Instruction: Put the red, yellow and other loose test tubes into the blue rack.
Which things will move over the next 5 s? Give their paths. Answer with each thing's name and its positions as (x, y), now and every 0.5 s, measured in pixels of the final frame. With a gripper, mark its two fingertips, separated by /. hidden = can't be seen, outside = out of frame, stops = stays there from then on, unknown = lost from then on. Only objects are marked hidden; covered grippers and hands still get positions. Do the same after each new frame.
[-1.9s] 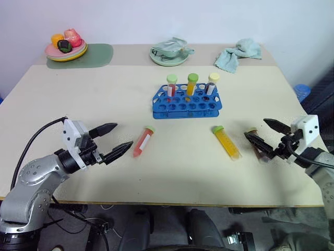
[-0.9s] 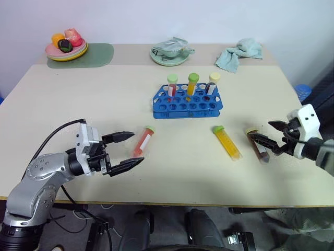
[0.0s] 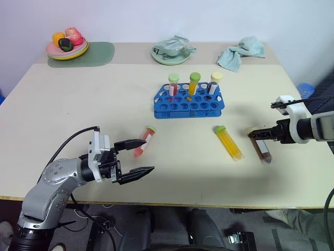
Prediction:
brown test tube with cream cap: (259, 145) (258, 145) (255, 145) (252, 145) (235, 121) (218, 86) (217, 82) (213, 86) (210, 89) (207, 91) (207, 93)
yellow test tube with green cap: (229, 142) (228, 142) (228, 142) (228, 142) (227, 142) (227, 142) (222, 140) (216, 141) stops
red test tube with light green cap: (144, 142) (144, 142) (144, 142) (144, 142) (144, 142) (144, 142) (139, 143) (137, 144) stops
left gripper: (147, 142)/(155, 167) (147, 146)/(154, 172) (145, 145)/(153, 171) (144, 144)/(152, 170) (143, 142)/(152, 168) (141, 138)/(152, 162) (132, 132)/(144, 154) (125, 132)/(138, 153) (124, 132)/(137, 153) (125, 132)/(138, 154) (127, 132)/(140, 153)
right gripper: (248, 135)/(264, 132) (248, 139)/(262, 134) (245, 139)/(258, 135) (242, 139)/(253, 135) (227, 115)/(237, 111) (212, 76)/(222, 73) (215, 72)/(227, 72) (210, 78)/(223, 78) (206, 81)/(219, 81) (202, 85)/(215, 84) (205, 81)/(219, 79)

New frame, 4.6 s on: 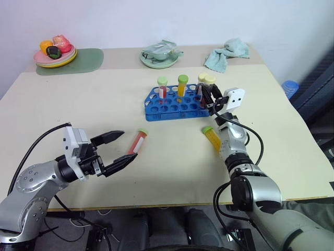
brown test tube with cream cap: (207, 92) (207, 94) (207, 96) (209, 98) (210, 97) stops
yellow test tube with green cap: (215, 142) (218, 141) (220, 141) (223, 140) (225, 140) (225, 141) (225, 141) (225, 141) (223, 139) (222, 138) (192, 90)
left gripper: (125, 132)/(138, 154) (128, 132)/(141, 153) (131, 131)/(144, 153) (135, 132)/(147, 154) (140, 141)/(146, 168) (144, 150)/(146, 181) (146, 151)/(148, 181) (146, 148)/(149, 178) (145, 147)/(150, 177) (145, 146)/(150, 176) (146, 142)/(151, 172)
right gripper: (202, 85)/(214, 84) (205, 80)/(220, 77) (209, 75)/(226, 70) (212, 75)/(231, 66) (207, 130)/(220, 119) (214, 135)/(228, 128) (213, 136)/(225, 129) (212, 136)/(224, 130) (212, 134)/(221, 129) (211, 133)/(220, 129) (181, 80)/(194, 74)

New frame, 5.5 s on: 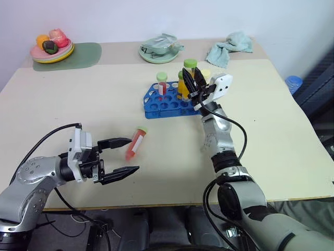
brown test tube with cream cap: hidden (206, 96) (207, 96) (207, 97) (208, 97) (209, 97) (209, 97) (212, 98) (214, 98) (215, 98) (217, 98)
yellow test tube with green cap: (188, 81) (187, 87) (187, 90) (188, 91) (187, 97) (187, 100) (188, 100) (191, 100) (192, 100) stops
left gripper: (132, 140)/(140, 167) (126, 140)/(134, 167) (124, 142)/(132, 170) (124, 145)/(131, 173) (124, 145)/(131, 173) (124, 140)/(135, 165) (121, 126)/(138, 143) (119, 119)/(140, 128) (128, 126)/(145, 133) (136, 126)/(148, 132) (134, 127)/(144, 131)
right gripper: (183, 68)/(196, 67) (184, 76)/(195, 76) (184, 79)/(195, 79) (184, 81)/(196, 82) (182, 86)/(197, 86) (176, 91)/(197, 86) (186, 106)/(205, 93) (221, 136)/(231, 114) (239, 157)/(239, 128) (237, 162)/(236, 133) (235, 162)/(235, 133)

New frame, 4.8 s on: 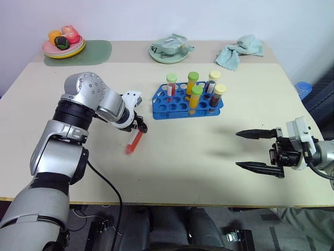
red test tube with light green cap: (136, 139) (133, 138) (131, 138) (146, 107) (161, 87) (176, 89) (180, 91) (180, 92) (179, 93) (179, 94) (179, 100)
left gripper: (135, 126)/(146, 131) (133, 128)/(142, 131) (130, 129)/(139, 131) (143, 98)/(154, 102) (156, 78)/(169, 81) (172, 80)/(184, 82) (176, 82)/(188, 84) (176, 83)/(189, 85) (175, 84)/(188, 86) (175, 85)/(188, 87) (175, 94)/(187, 96)
right gripper: (235, 163)/(235, 134) (235, 161)/(235, 132) (235, 159)/(235, 130) (228, 150)/(233, 124) (224, 144)/(231, 119) (226, 143)/(233, 118) (228, 145)/(235, 119) (228, 144)/(236, 118) stops

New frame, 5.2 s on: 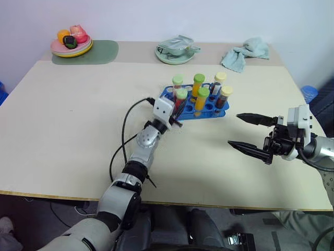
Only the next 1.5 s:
left gripper: (175, 97)/(187, 99) (172, 96)/(188, 102) (151, 104)/(171, 117) (125, 120)/(144, 135)
right gripper: (228, 142)/(236, 116) (225, 140)/(234, 115) (227, 142)/(240, 121) (234, 146)/(252, 130)

